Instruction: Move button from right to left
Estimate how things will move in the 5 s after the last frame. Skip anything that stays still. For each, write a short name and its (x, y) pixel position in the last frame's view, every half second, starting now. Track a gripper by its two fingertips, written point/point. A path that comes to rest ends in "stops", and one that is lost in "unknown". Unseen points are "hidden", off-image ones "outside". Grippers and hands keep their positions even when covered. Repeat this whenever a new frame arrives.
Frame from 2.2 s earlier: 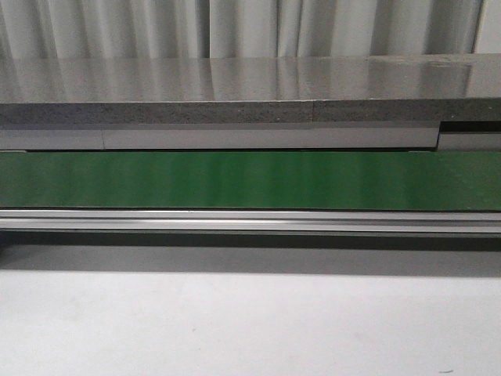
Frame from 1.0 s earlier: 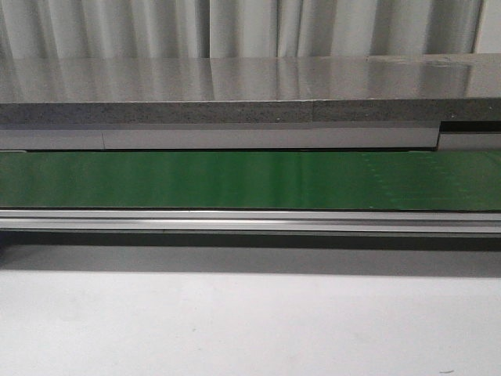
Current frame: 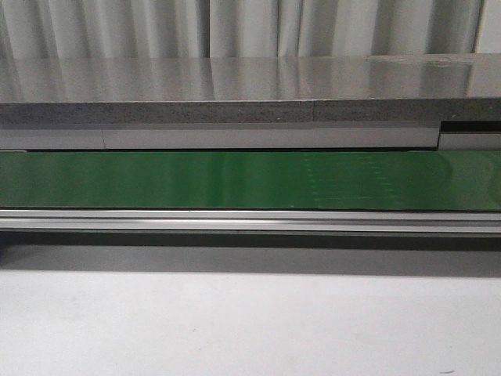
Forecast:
yellow push button with black body: hidden hidden hidden hidden hidden hidden hidden (499, 154) (498, 158) (480, 164) (449, 166)

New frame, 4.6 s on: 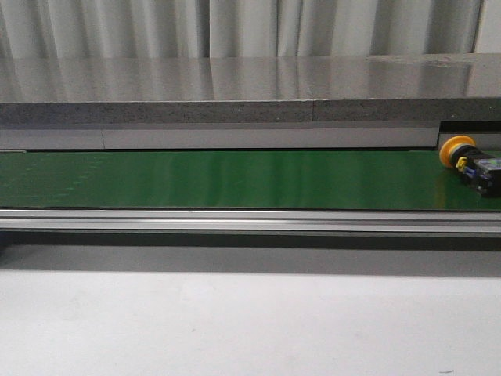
yellow push button with black body: (476, 165) (442, 166) (405, 166) (370, 166) (337, 166) (304, 166) (269, 166) (232, 166) (197, 166) (164, 165) (144, 164)
black gripper: outside outside outside outside outside outside outside (16, 76)/(92, 58) (59, 111)/(137, 101) (103, 150)/(183, 147) (111, 181)/(164, 183)

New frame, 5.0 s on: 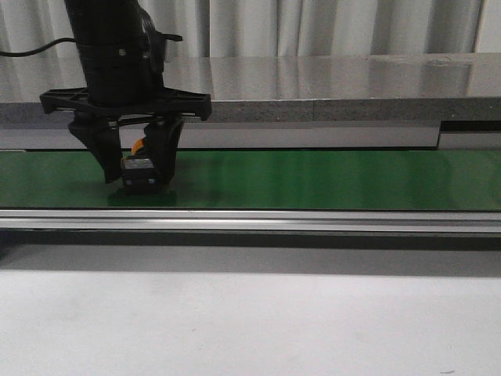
yellow push button with black body: (144, 164) (132, 149) (2, 11) hidden hidden hidden hidden hidden hidden hidden hidden
black gripper: (111, 181)/(164, 183) (100, 162)/(146, 164) outside outside outside outside outside outside outside outside outside

